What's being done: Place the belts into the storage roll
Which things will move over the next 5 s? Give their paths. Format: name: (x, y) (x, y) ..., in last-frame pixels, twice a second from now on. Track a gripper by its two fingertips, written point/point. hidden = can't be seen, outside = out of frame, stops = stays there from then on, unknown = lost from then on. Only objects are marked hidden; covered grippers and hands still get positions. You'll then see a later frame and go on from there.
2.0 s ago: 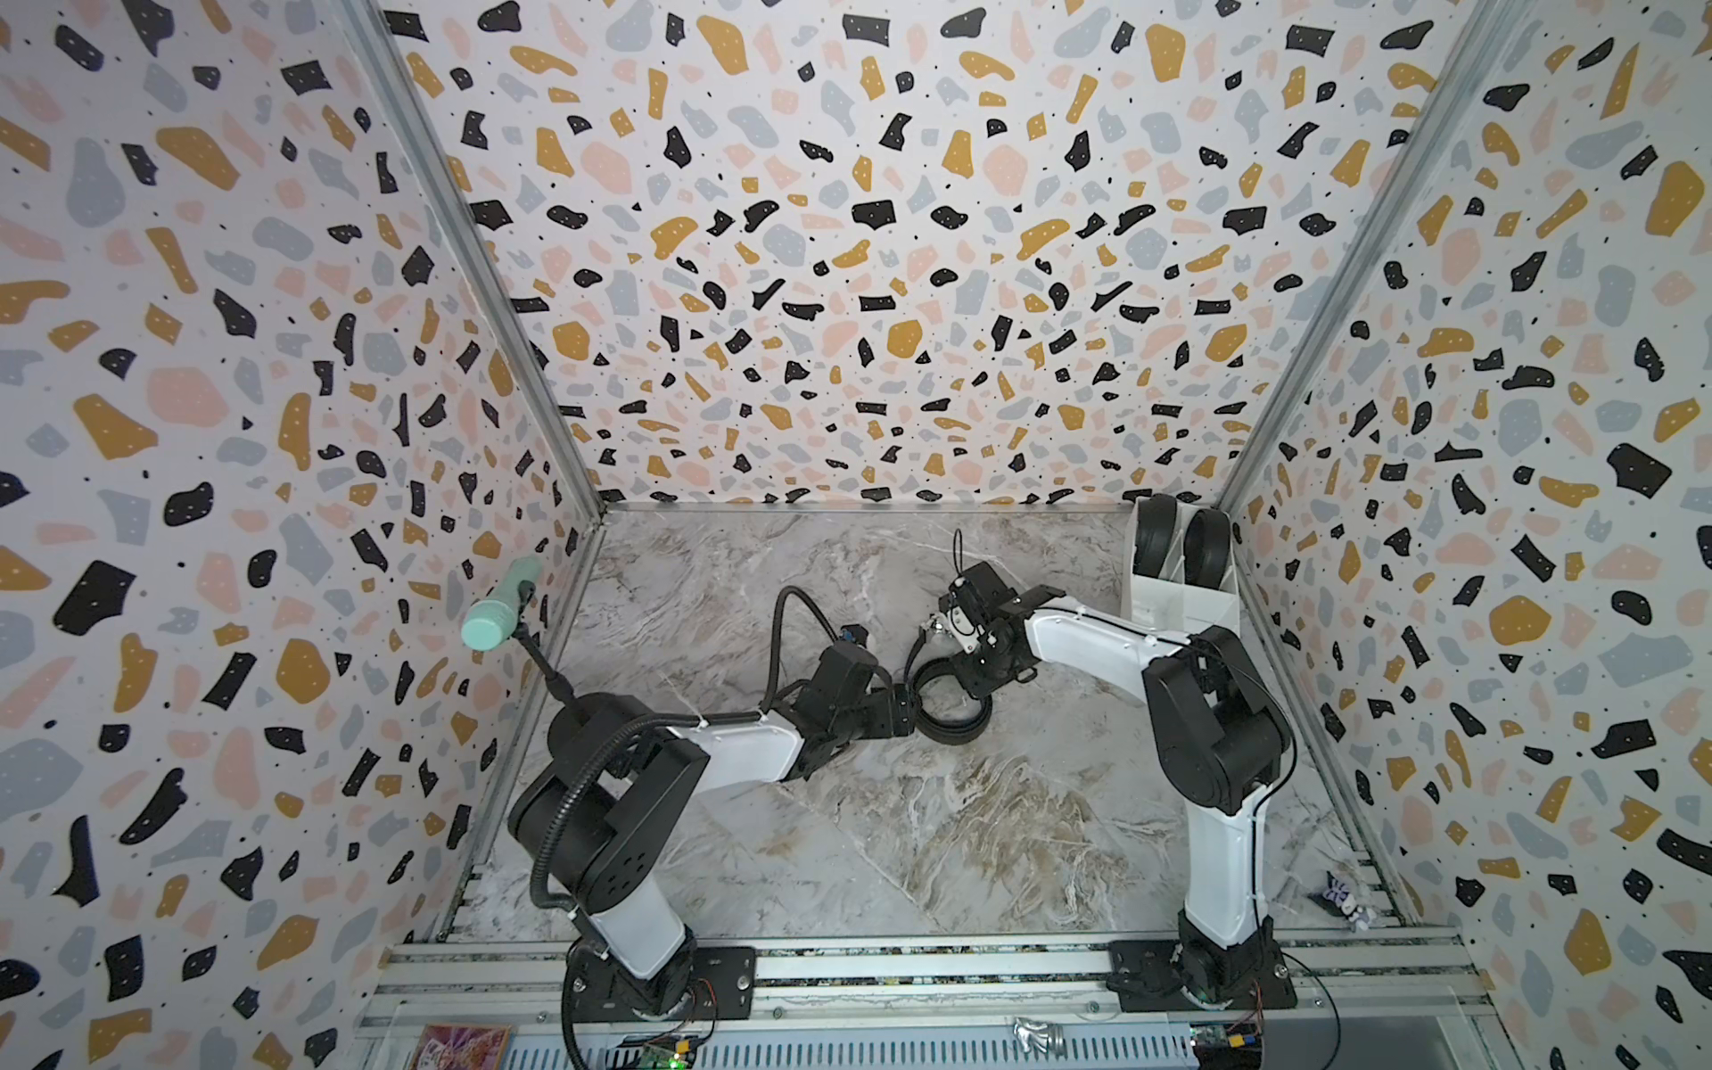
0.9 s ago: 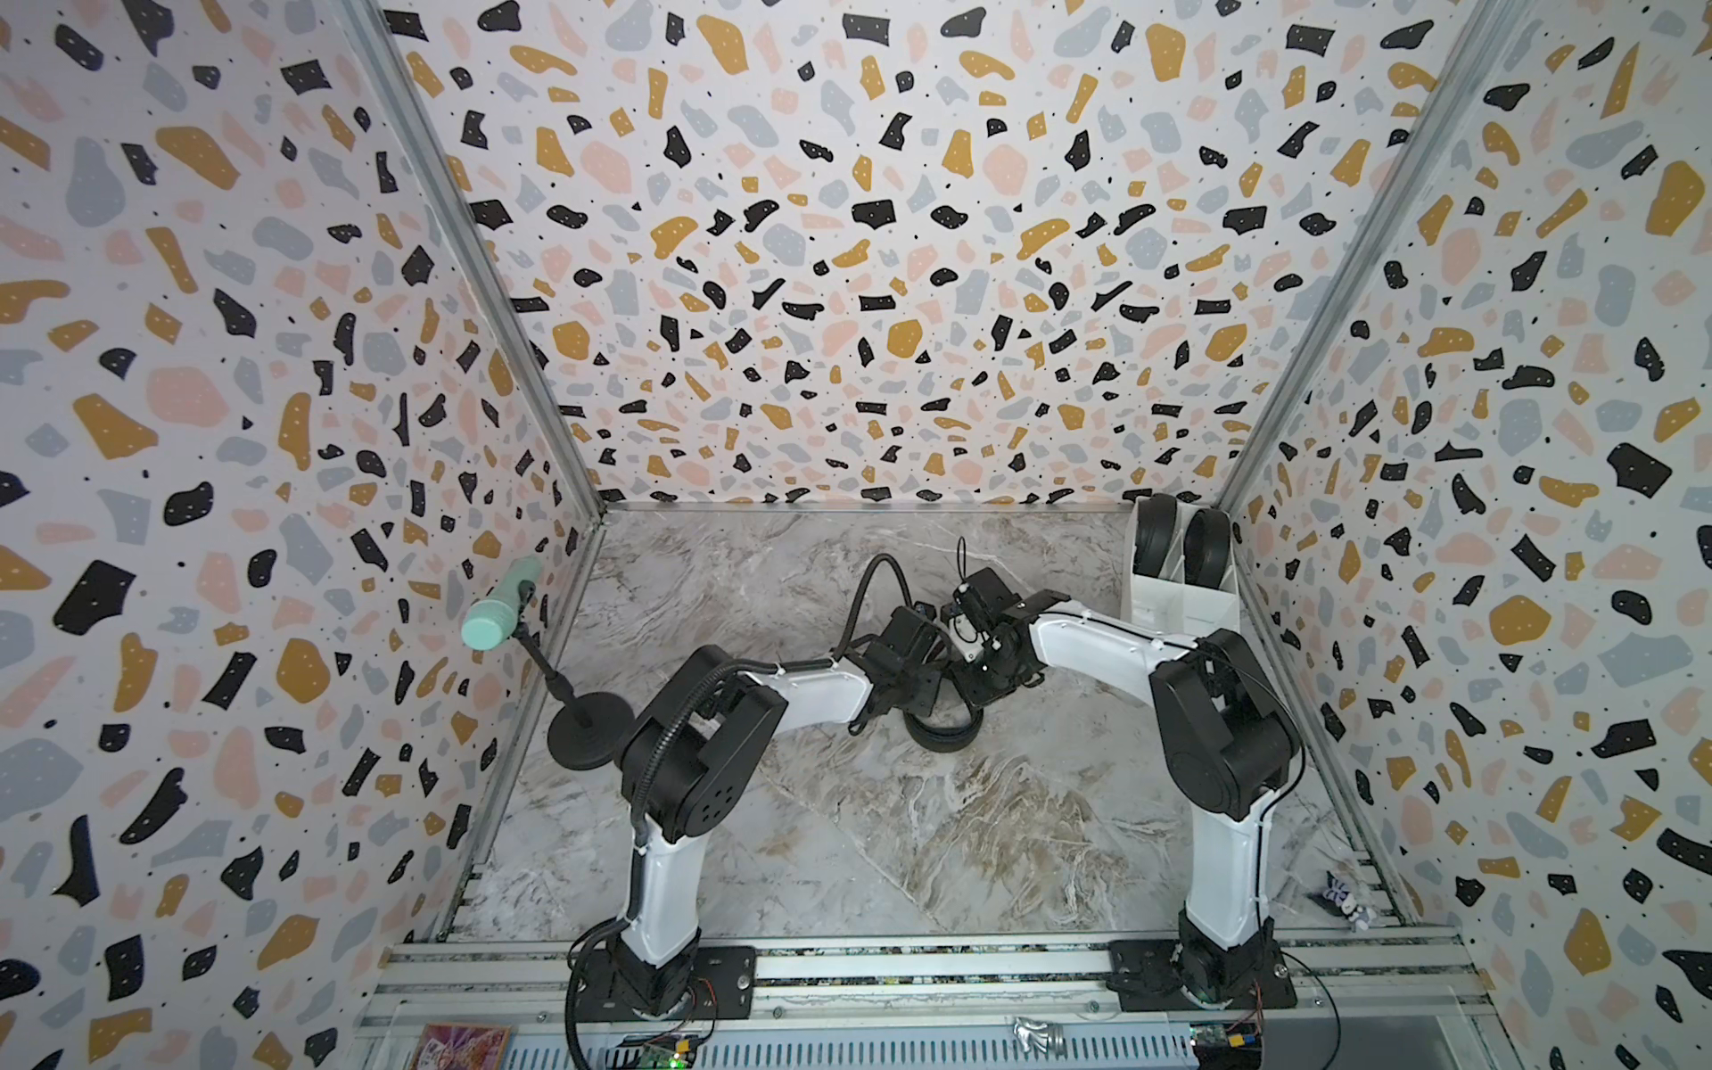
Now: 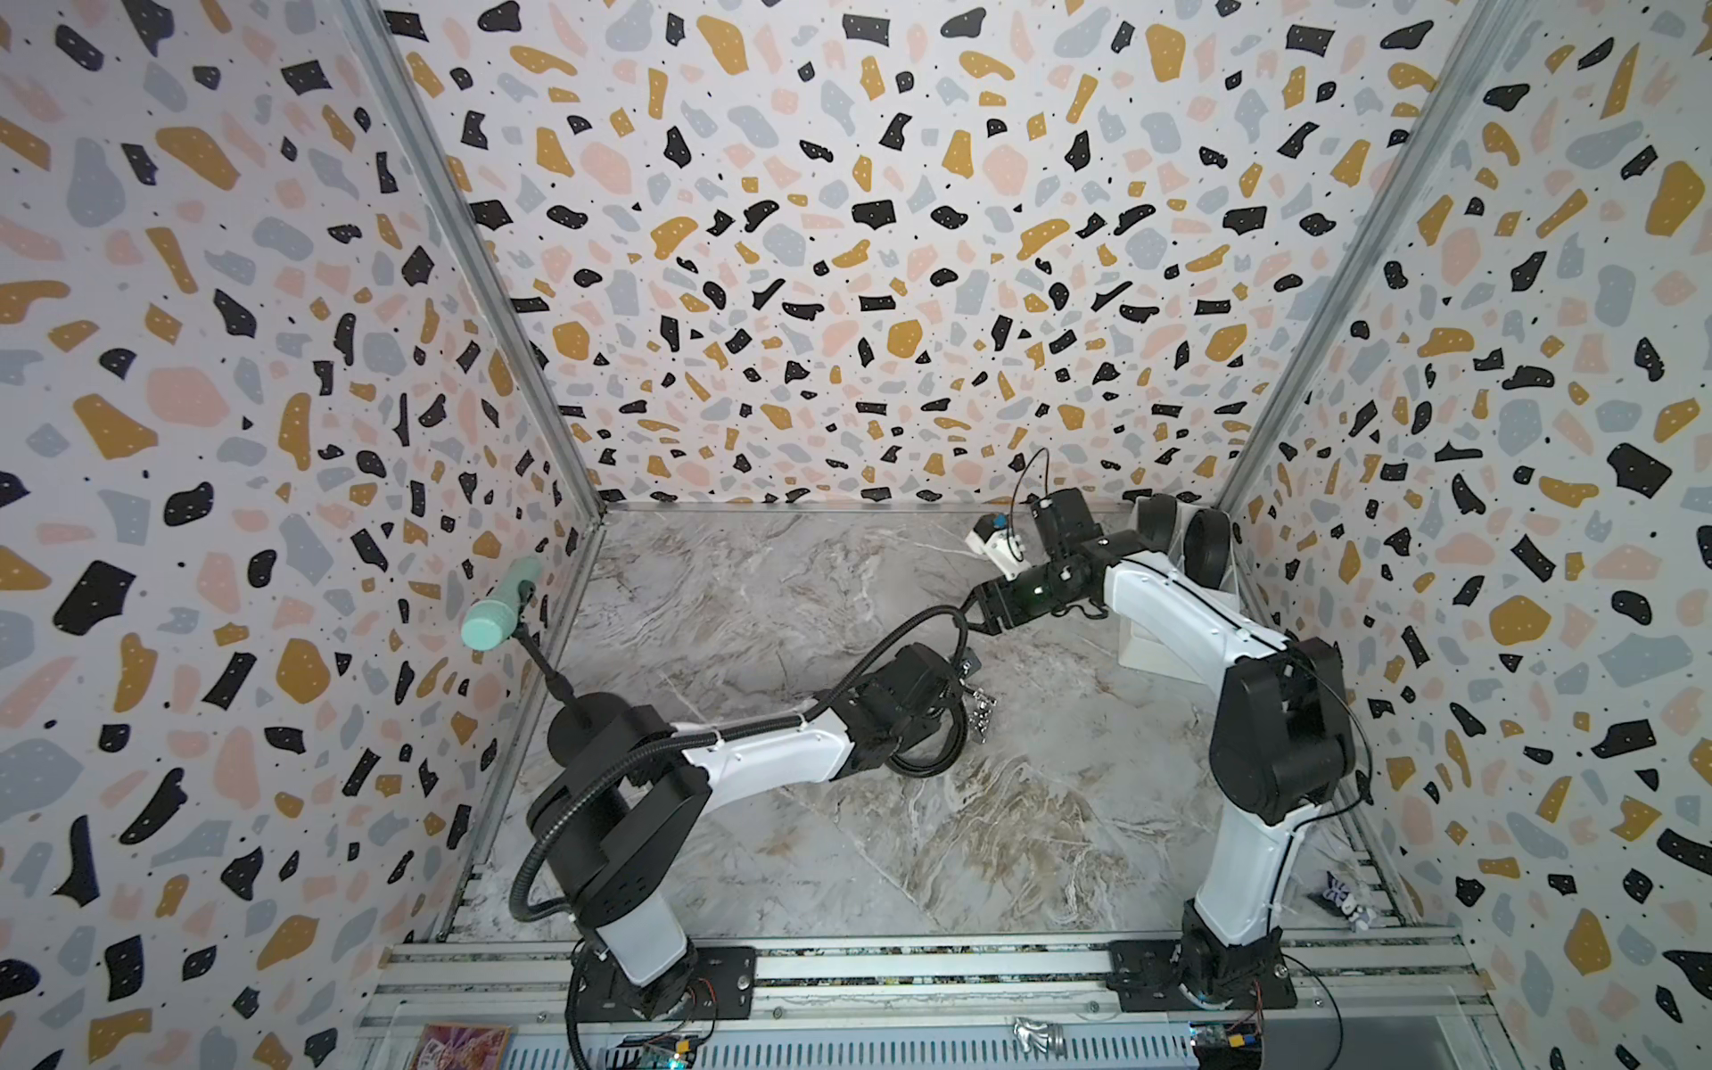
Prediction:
black coiled belt: (926, 733) (902, 733) (907, 730) (907, 731) (908, 737) (905, 740) (915, 730) (967, 686) (1098, 604) (1146, 589) (1160, 601)
left gripper: (960, 720)/(947, 706) (936, 714)/(923, 698) (931, 709)/(917, 693) (928, 710)/(915, 694) (928, 715)/(914, 699) (926, 720)/(913, 704) (930, 715)/(917, 699) (937, 699)/(922, 679) stops
right gripper: (966, 621)/(979, 634) (939, 685)/(952, 698) (934, 693)/(950, 712) (926, 703)/(944, 724) (926, 701)/(944, 720) (926, 704)/(945, 722) (931, 699)/(950, 717) (976, 664)/(992, 681) (1112, 590)/(1118, 610) (1151, 573)/(1156, 597) (1156, 593)/(1168, 609)

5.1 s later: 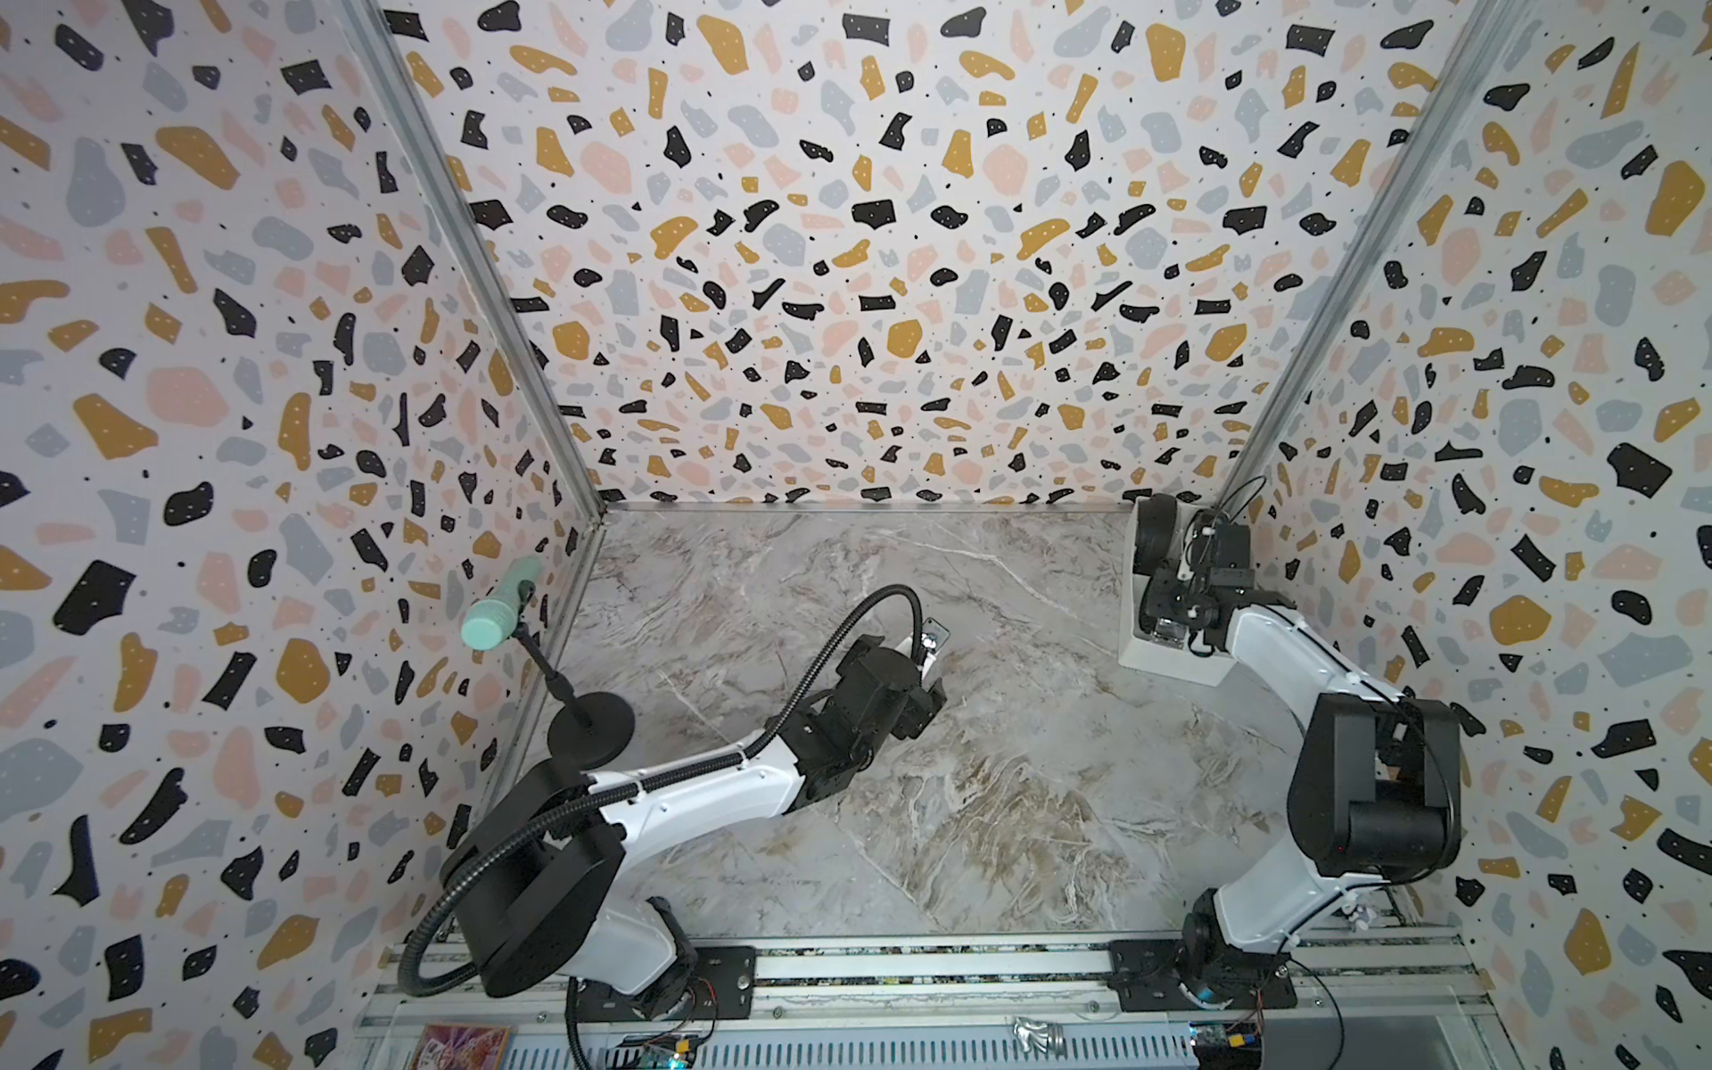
left gripper: (944, 698)/(923, 677) (944, 698)/(923, 677) (944, 698)/(923, 677) (944, 698)/(923, 677) (944, 698)/(923, 677) (942, 700)/(921, 679) (937, 707)/(916, 684) (936, 709)/(915, 685) (936, 709)/(915, 685) (885, 655)/(800, 621) (756, 648)/(658, 649)
right gripper: (1156, 599)/(1169, 613) (1158, 610)/(1172, 623) (1162, 606)/(1175, 619) (1166, 593)/(1180, 606) (1164, 597)/(1179, 608) (1163, 616)/(1178, 624) (1166, 609)/(1180, 621) (1161, 613)/(1175, 624) (1153, 621)/(1169, 629) (1145, 599)/(1177, 613) (1086, 664)/(1172, 662)

